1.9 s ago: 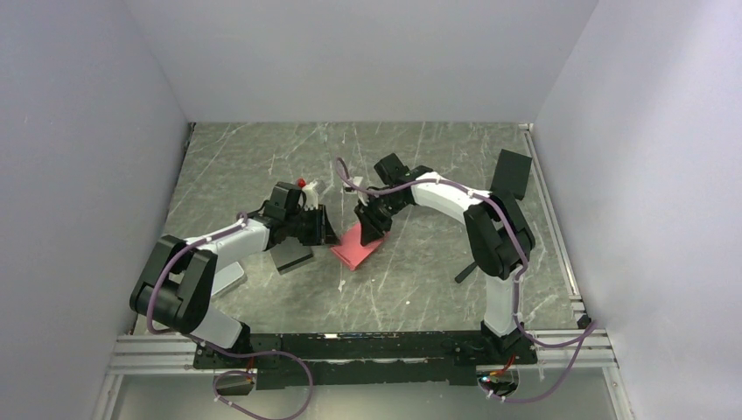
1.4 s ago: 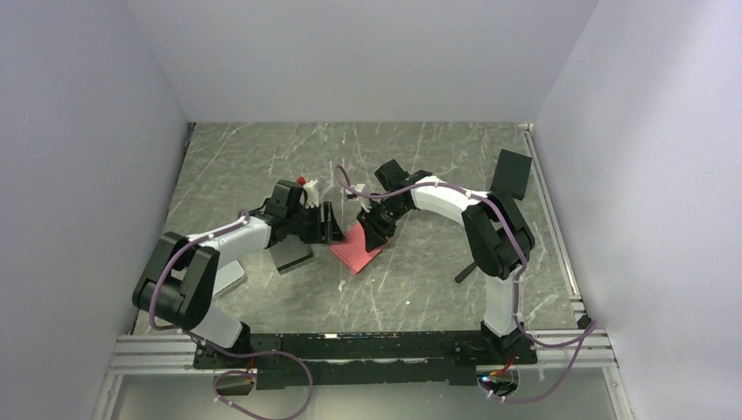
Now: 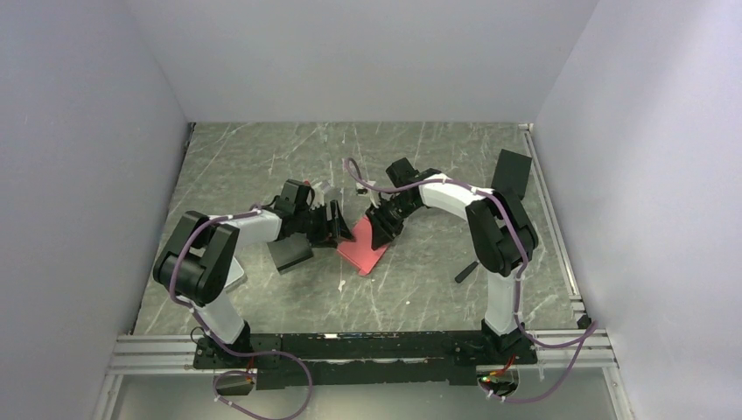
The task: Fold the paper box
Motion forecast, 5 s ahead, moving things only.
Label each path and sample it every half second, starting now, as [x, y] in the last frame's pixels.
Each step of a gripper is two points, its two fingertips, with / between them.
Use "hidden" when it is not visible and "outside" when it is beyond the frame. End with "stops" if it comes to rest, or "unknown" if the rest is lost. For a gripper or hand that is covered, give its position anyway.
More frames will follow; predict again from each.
red paper box: [363, 245] [364, 245] [367, 241] [365, 221] [366, 207] [368, 203] [370, 201] [370, 198] [368, 206] [379, 206] [385, 210]
robot's left gripper: [336, 244]/[353, 239] [349, 244]/[358, 240] [358, 239]/[361, 237] [352, 220]/[353, 217] [357, 209]/[357, 205] [366, 203]/[365, 198] [368, 202]/[367, 195] [368, 202]/[365, 187] [340, 187]/[332, 162] [305, 162]/[311, 162] [345, 206]/[354, 222]
robot's right gripper: [373, 248]/[376, 244] [376, 252]/[379, 248] [379, 246]/[382, 238] [401, 240]/[390, 203] [389, 230]/[374, 196] [381, 214]/[375, 186] [380, 204]/[378, 187] [379, 199]/[378, 190] [382, 209]/[382, 199] [389, 215]/[390, 206] [386, 221]/[387, 217]

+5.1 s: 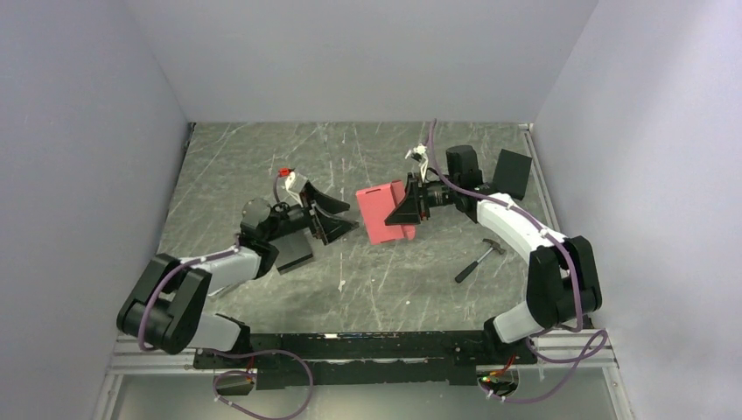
red paper box: [386, 212] [384, 212] [383, 213] [383, 219] [371, 220] [366, 226] [366, 221] [366, 208] [367, 199] stops
robot's left gripper: [349, 206]/[358, 222] [368, 204]/[373, 218] [379, 204]/[380, 209] [380, 210]/[380, 212] [365, 207]/[364, 210] [363, 219]/[361, 222] [362, 210]/[360, 213] [362, 197]/[361, 196] [365, 191]/[364, 189] stops
robot's right gripper: [385, 221]/[385, 217] [383, 220]/[383, 218] [383, 221]/[382, 218] [384, 225]/[383, 219] [404, 219]/[404, 197] [402, 188]/[403, 183] [413, 237]/[409, 213] [408, 254]/[398, 224] [392, 234]/[386, 211] [388, 228]/[385, 209] [387, 219]/[386, 204]

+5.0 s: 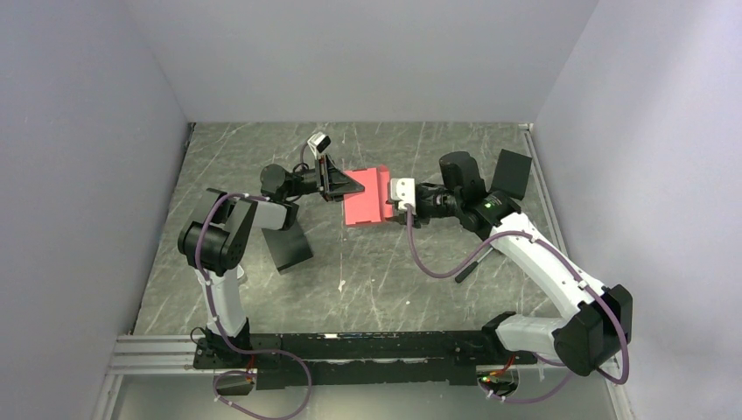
red paper box: [369, 196] [367, 193] [366, 190] [365, 188] [363, 187] [362, 187] [364, 186] [364, 188] [361, 199] [362, 211] [363, 217]
robot's left gripper: [366, 190]/[365, 188] [365, 188]/[364, 185] [363, 184]/[362, 181] [362, 182]/[361, 179] [361, 181]/[359, 178] [361, 181]/[359, 178] [362, 180]/[360, 177] [362, 180]/[361, 178] [361, 191]/[360, 190] [361, 206]/[360, 207] [362, 210]/[361, 212]
robot's right gripper: [387, 218]/[387, 203] [386, 215]/[391, 192] [386, 211]/[395, 191] [385, 207]/[389, 199] [383, 207]/[386, 200] [379, 209]/[383, 201] [382, 205]/[383, 204] [383, 206]/[383, 205] [405, 204]/[411, 185] [401, 178]/[405, 172] [387, 185]/[389, 183]

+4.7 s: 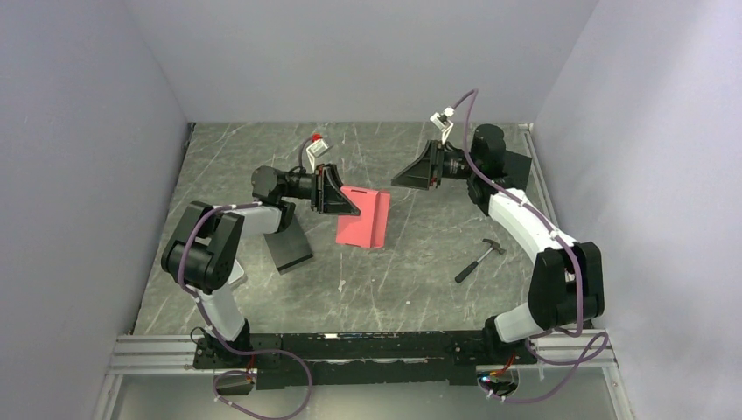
robot's right gripper: [392, 180]/[394, 178] [387, 187]/[388, 185] [384, 192]/[385, 191] [384, 192]/[386, 190] [387, 192]/[389, 186] [394, 200]/[394, 182] [392, 194]/[391, 186] [393, 197]/[392, 189] [390, 193]/[390, 187] [388, 189]/[388, 183] [386, 187]/[386, 182]

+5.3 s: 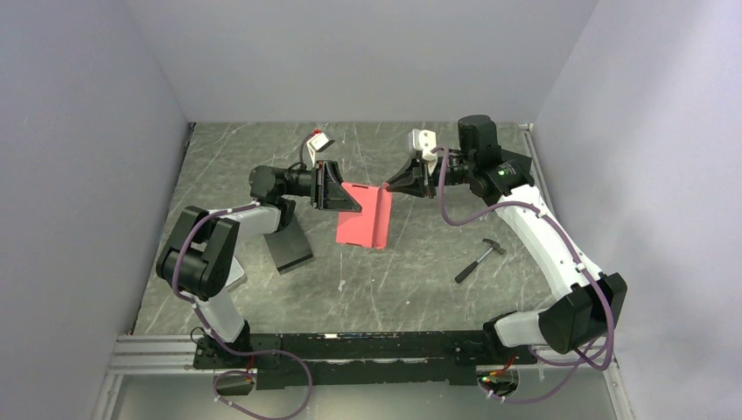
robot's right gripper: [387, 188]/[387, 183] [387, 188]/[387, 187] [387, 187]/[387, 186] [384, 185]/[384, 185] [382, 185]/[382, 184] [380, 185]/[380, 185] [379, 186]/[379, 186] [378, 188]/[378, 187] [374, 190]/[375, 185] [367, 195]/[369, 179] [398, 194]/[406, 183]

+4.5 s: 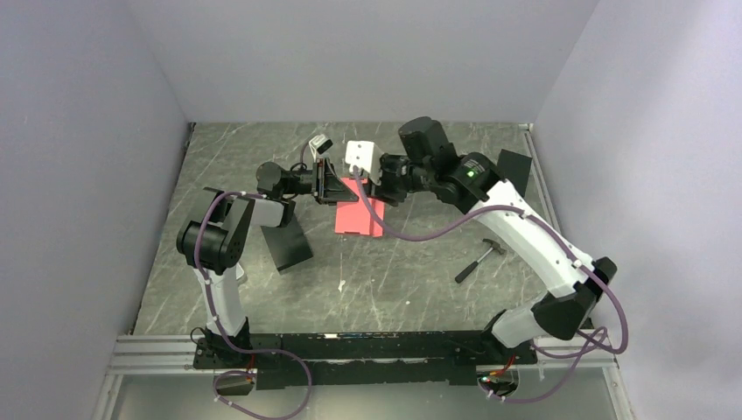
robot's left gripper: [360, 199]/[359, 198] [359, 198]/[358, 197] [358, 197]/[357, 196] [362, 200]/[361, 199] [359, 203]/[357, 206] [359, 205]/[358, 208] [357, 209]/[356, 213] [353, 205]/[352, 211] [350, 196]/[349, 202] [351, 192]/[350, 197] [351, 188]/[350, 193]
robot's right gripper: [367, 195]/[369, 178] [398, 194]/[406, 184] [390, 191]/[394, 186] [389, 183]/[394, 180] [390, 174]/[392, 180] [382, 182]/[385, 190] [382, 184]/[386, 190] [401, 223]/[402, 188] [388, 234]/[384, 207] [383, 221]/[380, 202] [382, 220]/[380, 204]

